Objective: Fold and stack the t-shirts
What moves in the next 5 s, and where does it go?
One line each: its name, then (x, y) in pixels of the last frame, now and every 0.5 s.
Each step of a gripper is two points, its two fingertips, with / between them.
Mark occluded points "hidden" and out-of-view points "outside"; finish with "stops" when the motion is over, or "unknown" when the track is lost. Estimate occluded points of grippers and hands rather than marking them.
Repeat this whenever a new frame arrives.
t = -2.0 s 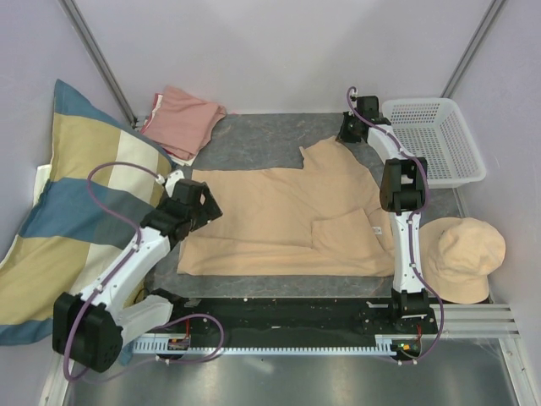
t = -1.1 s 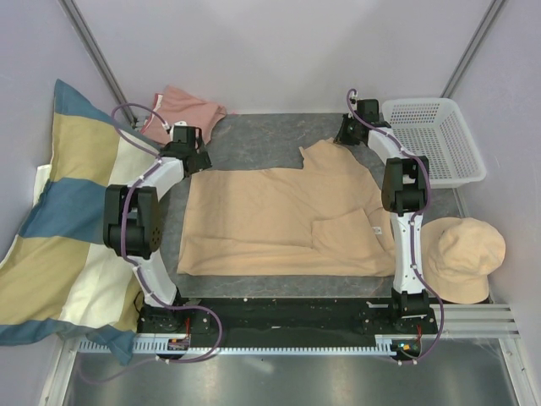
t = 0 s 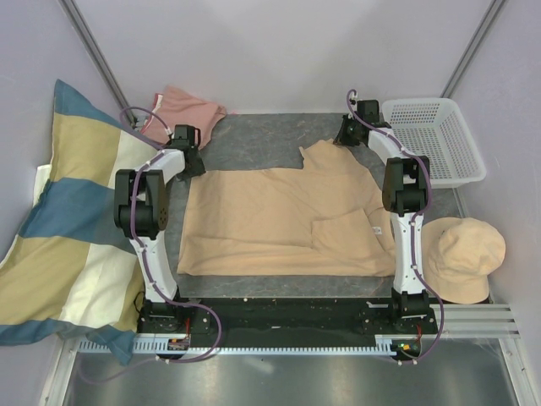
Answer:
tan t-shirt: (292, 217) (291, 216) (291, 215) (290, 214) (290, 215) (288, 218) (287, 223) (287, 227) (287, 229) (288, 234) (288, 236)
robot's left gripper: (185, 179)/(199, 174) (187, 174)/(199, 171) (193, 172)/(193, 172) (192, 174)/(192, 174) (192, 169)/(192, 169) (192, 177)/(192, 177) (191, 185)/(191, 185) (186, 185)/(186, 185) (183, 185)/(183, 185) (183, 202)/(183, 202) (183, 212)/(183, 212)
robot's right gripper: (335, 143)/(335, 143) (335, 143)/(335, 143) (336, 143)/(336, 143) (338, 142)/(338, 142) (349, 139)/(349, 139) (366, 156)/(366, 156) (378, 173)/(378, 173) (386, 181)/(386, 181) (391, 189)/(391, 189) (386, 213)/(386, 213) (387, 224)/(387, 224)

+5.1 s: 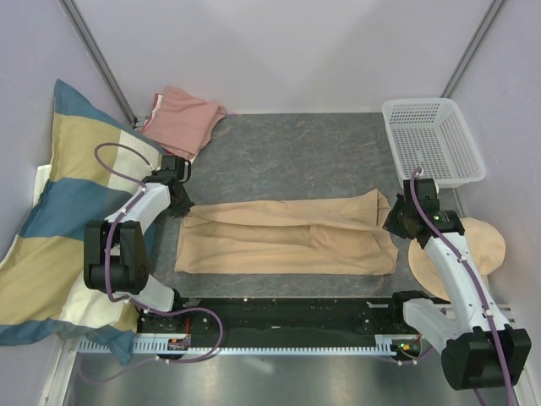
robot's left gripper: (183, 214)/(183, 214) (182, 216)/(183, 215) (161, 197)/(182, 183) (168, 207)/(189, 194) (176, 218)/(195, 206) (176, 222)/(194, 209) (175, 222)/(194, 208) (184, 195)/(202, 182) (192, 202)/(209, 190) (198, 215)/(216, 205) (196, 231)/(216, 220)
robot's right gripper: (386, 227)/(386, 227) (377, 226)/(391, 234) (375, 217)/(390, 225) (370, 210)/(385, 218) (367, 209)/(382, 217) (366, 210)/(381, 218) (365, 212)/(380, 219) stops

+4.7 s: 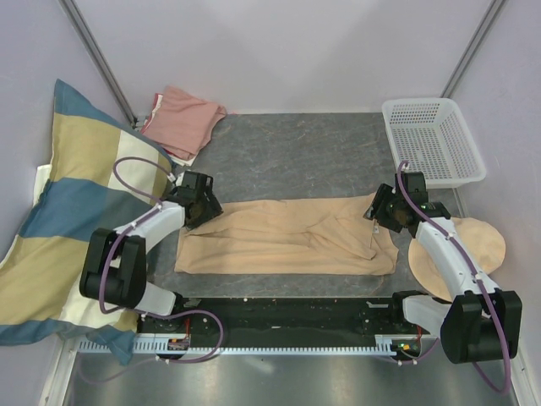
robot's left gripper: (199, 223)/(218, 212) (192, 227)/(212, 216) (182, 214)/(200, 201) (183, 213)/(196, 204) (178, 219)/(191, 209) (183, 217)/(189, 213) (184, 215)/(188, 212) (179, 213)/(186, 208) (181, 212)/(184, 210) (182, 211)/(182, 211) (182, 197)/(182, 197)

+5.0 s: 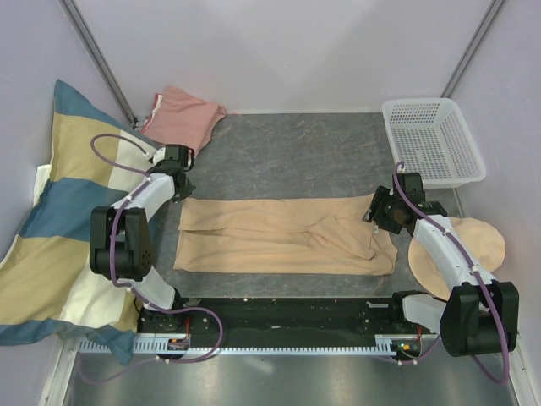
tan t-shirt: (286, 235) (285, 235) (284, 235) (284, 235) (284, 235) (284, 235) (284, 235) (287, 232) (290, 226) stops
robot's left gripper: (182, 197)/(182, 197) (183, 194)/(183, 194) (179, 194)/(179, 194) (179, 195)/(179, 195) (179, 195)/(179, 195) (180, 195)/(180, 195) (180, 196)/(180, 196) (181, 195)/(181, 195) (184, 188)/(184, 188) (185, 183)/(185, 183) (172, 186)/(190, 176)
robot's right gripper: (363, 218)/(379, 226) (363, 219)/(379, 226) (363, 218)/(378, 226) (363, 192)/(379, 199) (366, 189)/(382, 197) (370, 190)/(381, 196) (376, 194)/(376, 194) (385, 187)/(385, 187) (387, 183)/(387, 183) (387, 183)/(387, 183) (384, 160)/(396, 168)

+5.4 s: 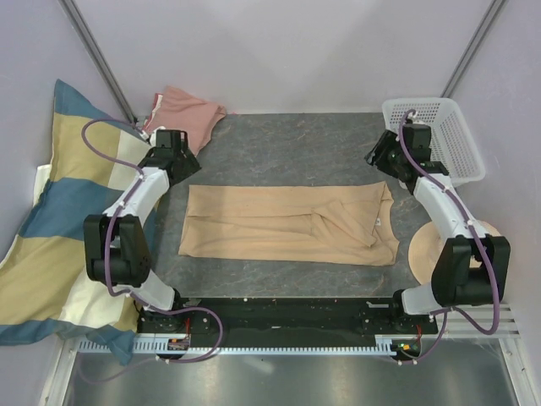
robot's left gripper: (177, 180)/(195, 168) (214, 203)/(234, 195) (219, 213)/(240, 205) (217, 216)/(238, 209) (216, 220)/(236, 213) (216, 222)/(236, 214) (216, 224)/(236, 216) (216, 226)/(236, 218) (216, 226)/(236, 218) stops
robot's right gripper: (367, 157)/(381, 165) (362, 212)/(376, 218) (347, 215)/(361, 220) (333, 199)/(346, 203) (335, 201)/(340, 202) (337, 202)/(337, 202) (336, 206)/(336, 206) (326, 225)/(327, 225) (307, 234)/(318, 235) (305, 217)/(318, 219) (318, 214)/(335, 215)

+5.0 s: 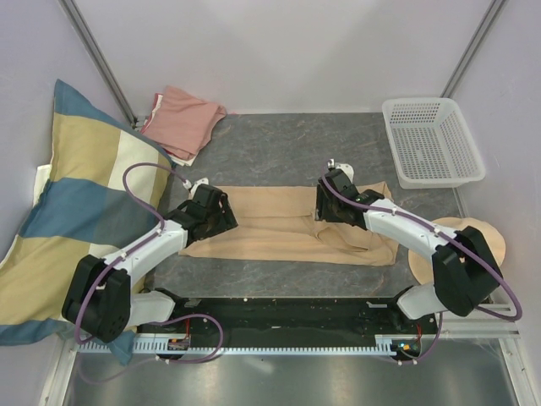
robot's left gripper: (215, 230)/(235, 222) (215, 231)/(235, 223) (215, 231)/(235, 224) (214, 233)/(234, 225) (214, 235)/(233, 227) (213, 237)/(233, 229) (213, 237)/(233, 229) (237, 201)/(260, 197) (304, 193)/(327, 200) (339, 207)/(360, 218) (343, 204)/(364, 214)
robot's right gripper: (318, 214)/(335, 215) (319, 230)/(336, 231) (313, 241)/(330, 242) (305, 224)/(322, 225) (304, 227)/(321, 227) (300, 237)/(316, 237) (297, 242)/(313, 242) (328, 191)/(348, 194) (366, 183)/(397, 194) (369, 189)/(400, 201) (370, 193)/(402, 204)

